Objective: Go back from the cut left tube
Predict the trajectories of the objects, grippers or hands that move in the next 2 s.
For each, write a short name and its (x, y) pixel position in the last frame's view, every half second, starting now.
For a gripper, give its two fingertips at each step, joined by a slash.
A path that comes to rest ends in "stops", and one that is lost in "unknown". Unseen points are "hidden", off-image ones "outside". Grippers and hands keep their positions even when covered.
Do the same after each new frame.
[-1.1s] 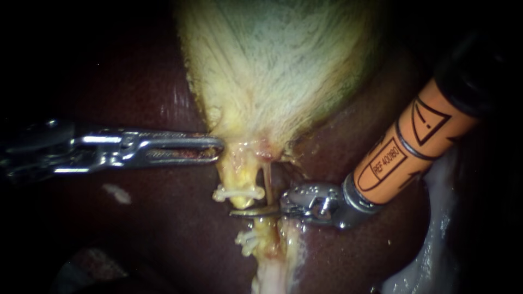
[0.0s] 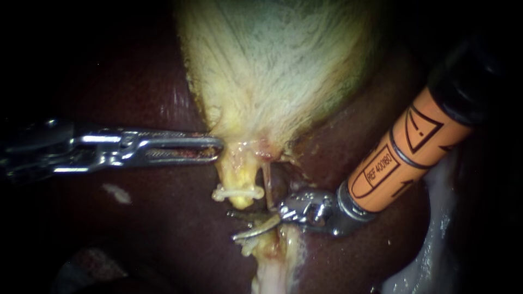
left gripper: (224, 142)/(222, 155) (223, 142)/(221, 155) (222, 141)/(221, 154) (228, 144)/(226, 158) (250, 160)/(248, 174)
right gripper: (227, 213)/(233, 238) (256, 224)/(268, 259) (306, 190)/(318, 234) (331, 159)/(340, 204) (332, 158)/(341, 203)

